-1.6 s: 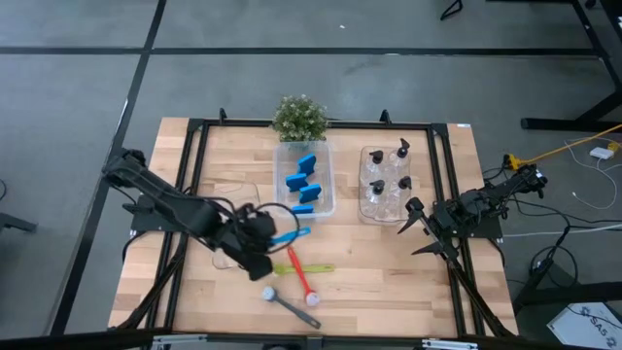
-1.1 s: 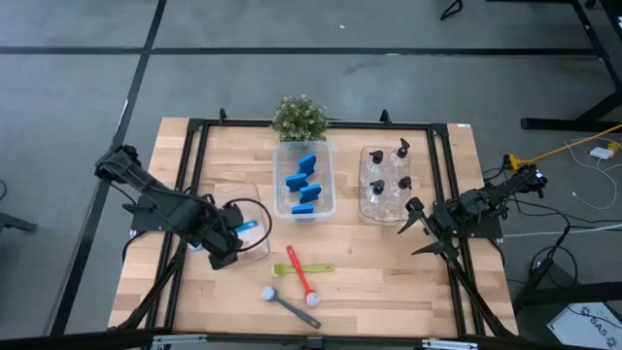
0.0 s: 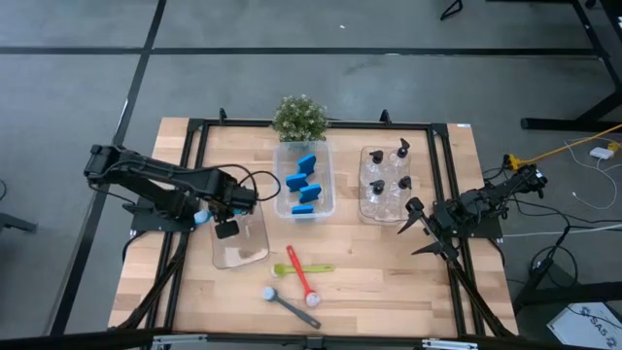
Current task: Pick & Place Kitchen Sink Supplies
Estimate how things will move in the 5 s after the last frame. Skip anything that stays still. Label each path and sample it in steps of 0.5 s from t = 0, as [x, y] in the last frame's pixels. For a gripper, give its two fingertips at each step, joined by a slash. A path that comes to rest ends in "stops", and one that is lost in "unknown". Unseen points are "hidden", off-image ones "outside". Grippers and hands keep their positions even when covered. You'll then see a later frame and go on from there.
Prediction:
robot's left gripper: [225, 213]/[225, 215] [223, 209]/[224, 214] [225, 209]/[226, 216] [236, 205]/[239, 212] [258, 227]/[258, 235] [285, 262]/[282, 271] [307, 287]/[302, 294] [309, 286]/[304, 292] stops

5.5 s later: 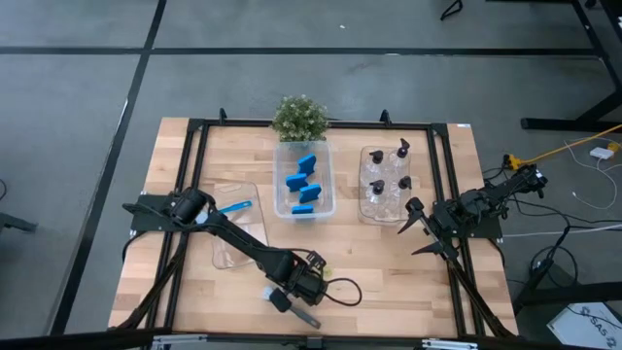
red dish brush: hidden hidden hidden [289, 232] [267, 217] [258, 218] [251, 219] [248, 226] [244, 230] [240, 231] [239, 232]
robot's left gripper: [308, 284]/[306, 286] [312, 286]/[311, 288] [313, 275]/[312, 277] [297, 232]/[297, 235] [274, 208]/[275, 210] [265, 210]/[266, 212] [257, 210]/[258, 212] [256, 219]/[257, 221] [252, 225]/[253, 227] stops

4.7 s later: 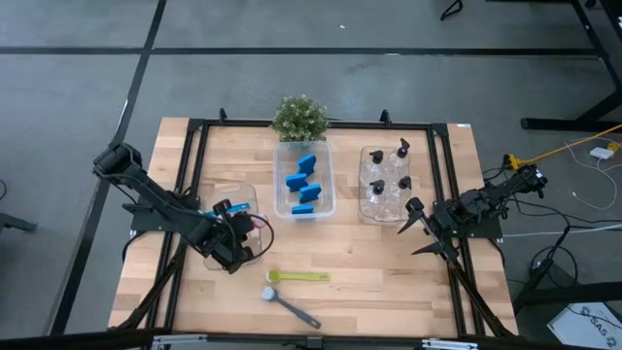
robot's left gripper: [249, 227]/[250, 229] [248, 225]/[249, 229] [249, 224]/[251, 231] [259, 227]/[261, 235] [278, 245]/[277, 254] [294, 264]/[292, 274] [297, 294]/[293, 303] [289, 306]/[287, 315] [289, 303]/[287, 311] [286, 303]/[283, 314] [294, 298]/[288, 313]

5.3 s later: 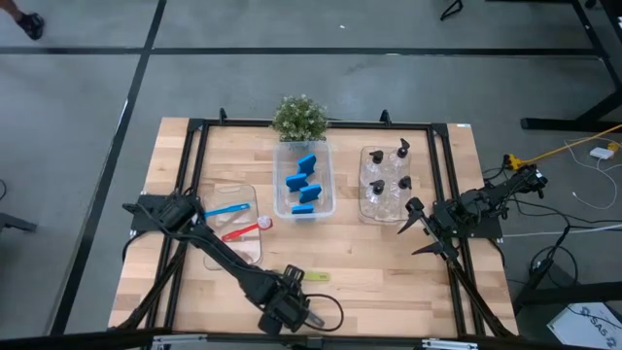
gray dish brush: [294, 306] [294, 306] [294, 303] [292, 301] [281, 287] [264, 265] [239, 251] [225, 247] [218, 245] [224, 243] [226, 243]
robot's left gripper: [296, 295]/[289, 309] [293, 293]/[288, 304] [289, 298]/[288, 301] [283, 295]/[282, 298] [282, 293]/[281, 297] [253, 265]/[253, 269] [231, 253]/[231, 256] [212, 244]/[212, 247] [210, 247]/[210, 250] [217, 243]/[217, 247] [218, 242]/[218, 245]

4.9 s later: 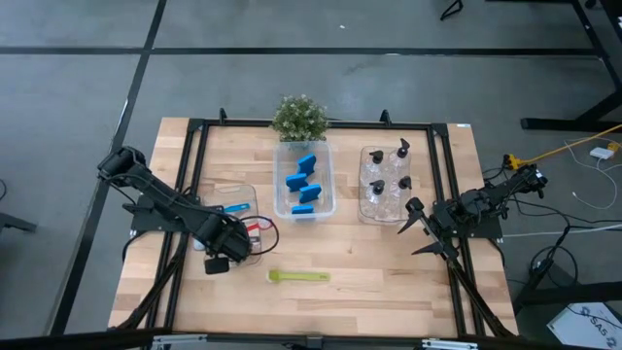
robot's left gripper: [218, 242]/[218, 246] [215, 241]/[216, 244] [221, 236]/[221, 241] [220, 241]/[221, 246] [228, 239]/[229, 244] [259, 240]/[260, 247] [290, 279]/[289, 286] [304, 297]/[303, 304] [306, 289]/[305, 293] [305, 279]/[305, 280] [308, 285]/[307, 288]

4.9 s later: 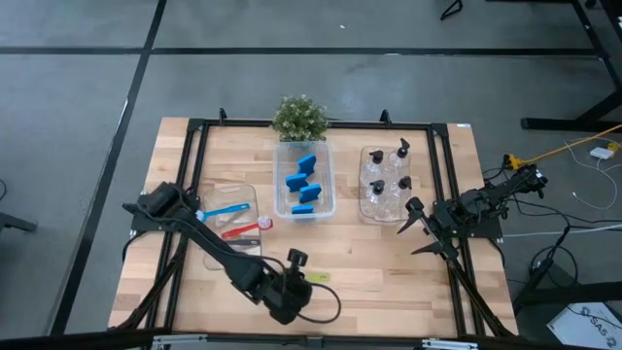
green dish brush: [297, 276] [297, 276] [297, 276] [297, 279] [302, 280] [308, 274] [308, 291] [292, 305] [290, 307] [292, 295] [302, 274]
robot's left gripper: [309, 283]/[309, 284] [301, 278]/[298, 290] [293, 271]/[292, 284] [288, 276]/[287, 283] [291, 283]/[291, 285] [303, 264]/[303, 267] [300, 291]/[300, 293] [285, 303]/[284, 307] [281, 303]/[280, 305] [286, 293]/[286, 294] [301, 263]/[301, 264]

